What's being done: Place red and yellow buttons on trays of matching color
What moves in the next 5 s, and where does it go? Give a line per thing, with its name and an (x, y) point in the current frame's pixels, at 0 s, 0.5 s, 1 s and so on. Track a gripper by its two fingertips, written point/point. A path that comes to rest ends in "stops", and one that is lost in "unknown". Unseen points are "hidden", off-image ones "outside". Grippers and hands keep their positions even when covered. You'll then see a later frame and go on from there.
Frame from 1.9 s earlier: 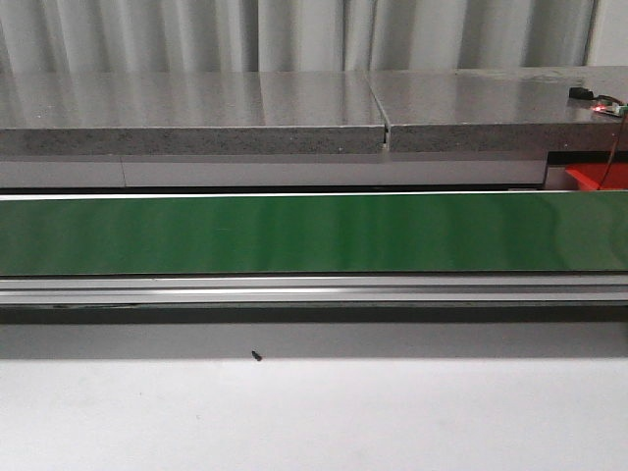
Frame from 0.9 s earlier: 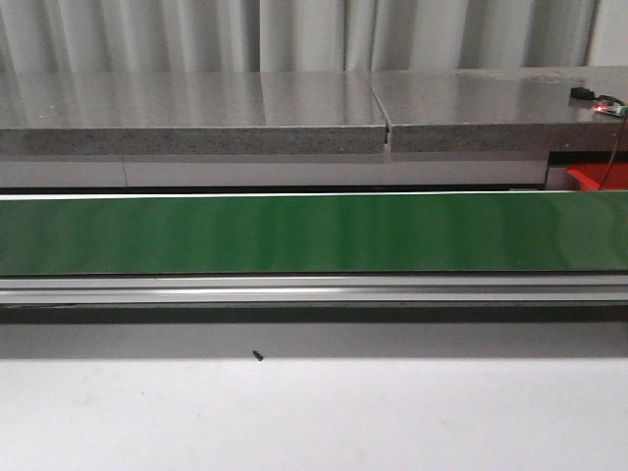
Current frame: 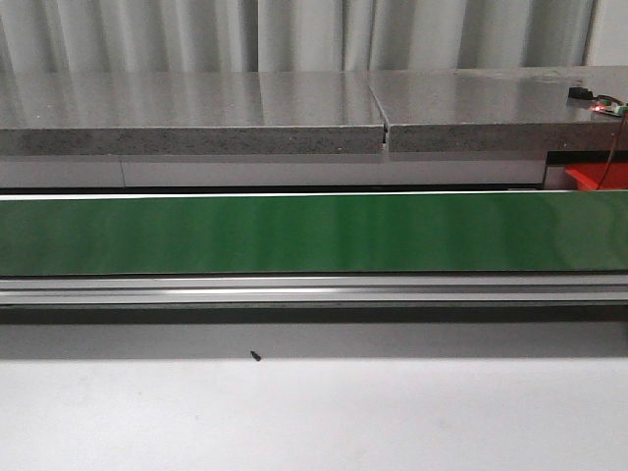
yellow push button: hidden hidden hidden hidden (3, 226) (12, 208) (29, 202) (59, 201) (90, 201) (124, 201) (160, 201)

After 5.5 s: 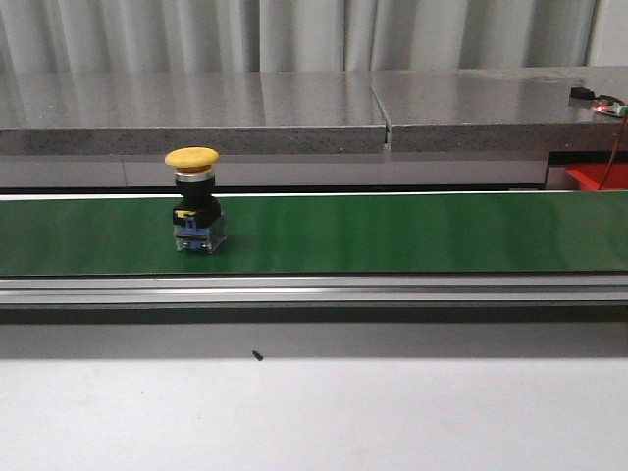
yellow push button: (196, 200) (229, 200) (261, 200) (294, 200) (328, 199) (360, 199) (390, 198) (421, 198) (452, 197) (486, 197) (517, 197)
yellow push button: hidden hidden hidden hidden hidden (6, 220) (16, 206) (38, 202) (63, 201) (94, 201) (125, 200)
robot's right gripper: outside outside outside outside outside outside outside outside (541, 27)/(617, 24) (478, 121)/(547, 110) (517, 156)/(585, 146)

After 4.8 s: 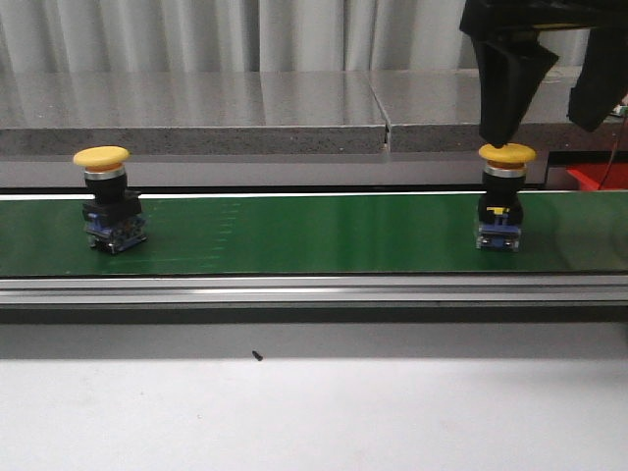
yellow push button: (503, 197) (530, 197) (582, 171) hidden hidden hidden hidden hidden hidden hidden hidden
yellow push button: (110, 200) (141, 200) (172, 200) (202, 200) (231, 199) (261, 199) (293, 198) (325, 198) (360, 197) (394, 197) (428, 197)
robot's right gripper: (512, 133)/(582, 121) (527, 170)/(571, 164) (550, 135)/(593, 130) outside outside outside outside outside outside outside (562, 134)/(625, 125)

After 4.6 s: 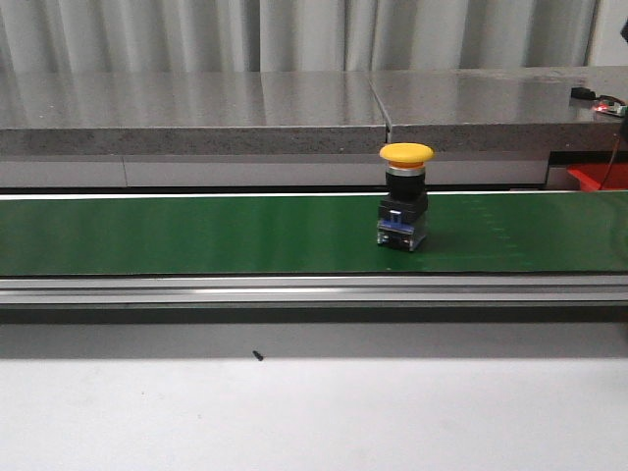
yellow push button: (404, 197) (438, 196) (469, 196) hidden hidden hidden hidden hidden hidden hidden hidden
robot's right gripper: outside (536, 156)/(589, 147) (486, 181)/(527, 171) (482, 167)/(508, 163) (624, 138)/outside outside outside outside outside outside outside

